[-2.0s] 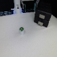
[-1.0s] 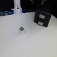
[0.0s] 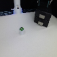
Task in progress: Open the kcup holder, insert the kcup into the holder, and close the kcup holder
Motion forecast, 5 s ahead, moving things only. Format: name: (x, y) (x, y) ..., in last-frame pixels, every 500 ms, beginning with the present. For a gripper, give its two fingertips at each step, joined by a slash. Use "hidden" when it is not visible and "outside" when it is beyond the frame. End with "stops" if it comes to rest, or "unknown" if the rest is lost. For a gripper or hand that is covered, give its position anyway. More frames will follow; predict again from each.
black k-cup holder drawer with silver handle: (43, 15) (43, 15) (43, 15) (43, 15) (43, 15) (43, 15) (43, 16) (43, 16) (42, 17) (42, 18) (42, 19)
robot gripper with teal finger pads: (39, 6)/(47, 7) (40, 9)/(48, 11) (40, 12)/(47, 15) (39, 14)/(46, 17) (39, 16)/(45, 18) (39, 17)/(45, 19) (39, 18)/(45, 20) (39, 19)/(44, 21) (38, 21)/(44, 23) (38, 22)/(44, 24) (37, 23)/(43, 25)

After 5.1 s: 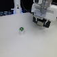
black k-cup holder drawer with silver handle: (42, 19) (42, 19) (42, 19) (42, 20) (41, 21) stops
robot gripper with teal finger pads: (37, 24)/(43, 26) (37, 24)/(43, 27) (37, 25)/(43, 27) (36, 25)/(43, 28) (36, 26)/(43, 29) (35, 24)/(42, 28) (34, 23)/(42, 28) (33, 21)/(41, 27) (31, 20)/(36, 27) (27, 20)/(30, 28) (24, 22)/(26, 31)

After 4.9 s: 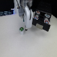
white k-cup with green lid: (22, 31) (22, 31) (22, 31) (22, 31) (23, 31) (26, 26) (30, 18) (34, 13) (38, 11) (41, 10) (43, 12)
robot gripper with teal finger pads: (24, 22)/(26, 30) (23, 25)/(25, 34) (22, 28)/(23, 35) (22, 29)/(23, 35) (23, 28)/(23, 32) (26, 22)/(27, 26) (30, 14)/(33, 17) (34, 9)/(37, 11) (37, 7)/(41, 9) (39, 6)/(44, 7) (41, 8)/(45, 10)

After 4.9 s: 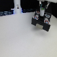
white k-cup with green lid: (42, 12) (43, 14) (43, 15) (42, 15) (42, 17) (42, 18) (42, 18) (42, 18) (42, 18) (42, 18) hidden
robot gripper with teal finger pads: (41, 8)/(45, 9) (42, 10)/(46, 11) (41, 11)/(46, 12) (41, 11)/(45, 13) (41, 13)/(45, 15) (40, 14)/(46, 16) (40, 13)/(49, 15) (38, 14)/(48, 16) (36, 16)/(45, 18) (35, 24)/(45, 28) (36, 26)/(45, 28)

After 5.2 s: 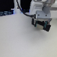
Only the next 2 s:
black k-cup holder drawer with silver handle: (42, 21) (42, 20) (42, 18) (43, 16) (43, 15)
robot gripper with teal finger pads: (36, 27)/(45, 28) (37, 26)/(45, 26) (39, 25)/(46, 23) (41, 22)/(47, 20) (43, 20)/(48, 17)

